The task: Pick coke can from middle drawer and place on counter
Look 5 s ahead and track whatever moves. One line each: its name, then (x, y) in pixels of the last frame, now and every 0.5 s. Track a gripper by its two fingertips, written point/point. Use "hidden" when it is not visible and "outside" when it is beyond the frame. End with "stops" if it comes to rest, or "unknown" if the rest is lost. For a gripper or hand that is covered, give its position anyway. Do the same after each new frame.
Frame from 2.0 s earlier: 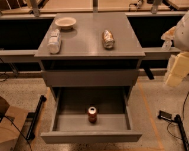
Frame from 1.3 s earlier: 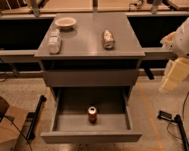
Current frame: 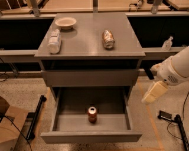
red coke can: (92, 115) (92, 115) (92, 115) (92, 115) (92, 115) (92, 115) (92, 115) (92, 114) (91, 112) (92, 109) (97, 102)
robot gripper with yellow fingers: (144, 102)/(152, 68) (127, 113)/(140, 84) (116, 117)/(130, 92) (107, 117)/(122, 96) (99, 119)/(114, 100) (91, 121)/(106, 104) (87, 121)/(98, 107) (84, 118)/(94, 108) (84, 115)/(90, 107) (86, 110)/(89, 105) (91, 104)/(93, 99)

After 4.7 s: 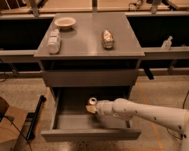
red coke can: (92, 106) (99, 100) (111, 89) (123, 75) (124, 57) (124, 53) (125, 50) (127, 43) (131, 29) (132, 22) (132, 22)
robot gripper with yellow fingers: (87, 108)/(89, 103) (93, 103)/(96, 97) (105, 92)/(108, 85) (117, 77)/(119, 70) (118, 59)/(120, 53) (118, 55)/(120, 50) (119, 52)/(121, 46) (120, 46)/(122, 40) (125, 32)/(126, 26) (125, 25)/(127, 19) (125, 25)/(127, 19)

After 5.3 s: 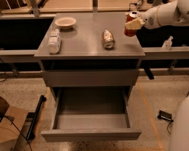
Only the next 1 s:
red coke can: (132, 24) (131, 29) (129, 35)
robot gripper with yellow fingers: (126, 26)/(128, 21) (124, 30)/(126, 25) (123, 35)/(125, 30)

